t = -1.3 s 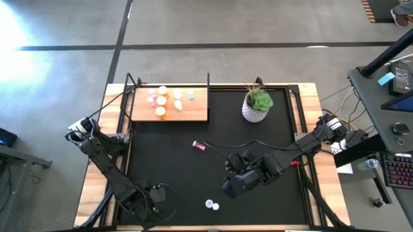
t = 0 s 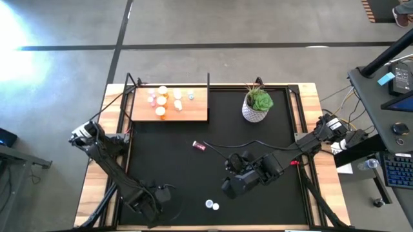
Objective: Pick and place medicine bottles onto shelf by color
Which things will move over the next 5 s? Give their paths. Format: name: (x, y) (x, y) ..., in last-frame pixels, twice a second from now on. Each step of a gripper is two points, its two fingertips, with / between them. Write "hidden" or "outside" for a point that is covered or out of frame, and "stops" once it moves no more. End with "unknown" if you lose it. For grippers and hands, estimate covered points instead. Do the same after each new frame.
left gripper: (156, 204)/(151, 209) (165, 180)/(162, 186) (175, 156)/(172, 162) (185, 132)/(183, 139) (185, 131)/(184, 137) (185, 131)/(184, 137) (185, 131)/(184, 137) (187, 130)/(185, 138) (185, 130)/(183, 135) (187, 130)/(185, 137) (187, 130)/(186, 137)

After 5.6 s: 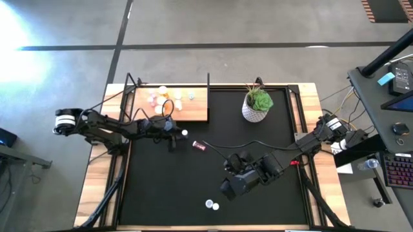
dark bottle with white cap: (185, 135) (187, 136) (187, 137) (189, 133) (192, 129) (190, 115) (189, 110) stops
left gripper: (187, 131)/(186, 139) (188, 133)/(187, 140) (188, 133)/(187, 140) (191, 129)/(190, 135) (194, 125)/(194, 131) (189, 111)/(192, 116) (186, 107)/(191, 111) (186, 106)/(191, 110) stops

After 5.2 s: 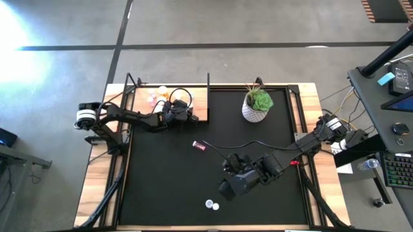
left gripper: (187, 103)/(193, 108) (185, 100)/(193, 105) (184, 98)/(193, 103) (182, 112)/(192, 119) (186, 149)/(188, 159) (179, 162)/(181, 171) (172, 172)/(174, 181) (169, 171)/(168, 180) (166, 171)/(162, 179) (165, 170)/(161, 179) (167, 166)/(165, 175)
right gripper: (225, 167)/(220, 182) (225, 167)/(219, 182) (225, 167)/(219, 182) (225, 167)/(219, 182) (224, 167)/(218, 183) (217, 169)/(214, 184) (210, 167)/(209, 182) (206, 154)/(203, 167) (201, 140)/(197, 151) (201, 142)/(198, 150) (201, 142)/(198, 148)

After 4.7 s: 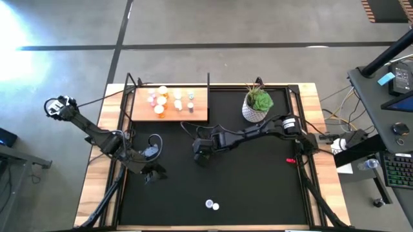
pink bottle with white cap: hidden hidden (205, 146) (207, 153) (204, 156) (204, 156) (204, 156) (204, 156) hidden hidden hidden
left gripper: (165, 170)/(161, 179) (168, 164)/(168, 172) (185, 149)/(185, 161) (193, 145)/(194, 162) (198, 147)/(199, 163) (199, 149)/(200, 161) (201, 151)/(201, 159) (197, 149)/(197, 156) (181, 135)/(179, 142) (165, 122)/(161, 128) (152, 111)/(147, 116)
right gripper: (201, 143)/(198, 149) (201, 141)/(198, 148) (208, 144)/(205, 151) (210, 150)/(208, 157) (208, 153)/(206, 160) (208, 153)/(206, 160) (208, 152)/(207, 160) (211, 150)/(209, 161) (223, 144)/(220, 156) (235, 139)/(231, 151) (244, 135)/(240, 148)

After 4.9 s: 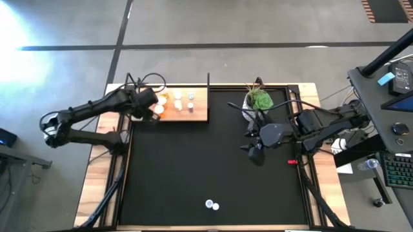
left gripper: (152, 111)/(147, 116) (152, 110)/(147, 115) (152, 109)/(148, 114) (152, 109)/(147, 115) (153, 108)/(146, 115) (154, 106)/(146, 112) (163, 117)/(160, 124) (181, 143)/(181, 152) (193, 165)/(190, 176) (204, 187)/(200, 199) (210, 196)/(204, 208)
right gripper: (245, 135)/(240, 148) (244, 135)/(239, 148) (243, 136)/(239, 148) (243, 136)/(239, 148) (243, 136)/(239, 148) (243, 139)/(239, 152) (241, 153)/(238, 167) (238, 168)/(238, 183) (239, 176)/(238, 190) (240, 183)/(238, 197) (241, 186)/(239, 201)

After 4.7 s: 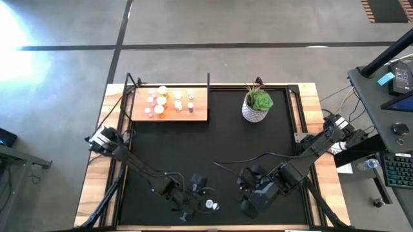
white medicine bottle: (209, 204) (210, 203) (210, 202) (209, 196) (201, 165) (185, 127) (180, 114) (179, 112) stops
left gripper: (209, 195)/(203, 209) (210, 196)/(205, 208) (211, 198)/(207, 206) (211, 193)/(207, 200) (203, 161)/(200, 169) (187, 124)/(184, 131) (182, 112)/(179, 119) (181, 109)/(179, 116) stops
right gripper: (240, 186)/(238, 200) (241, 187)/(240, 201) (242, 188)/(241, 203) (244, 189)/(244, 203) (249, 182)/(248, 197) (253, 160)/(251, 175) (252, 143)/(248, 157) (250, 137)/(247, 150) stops

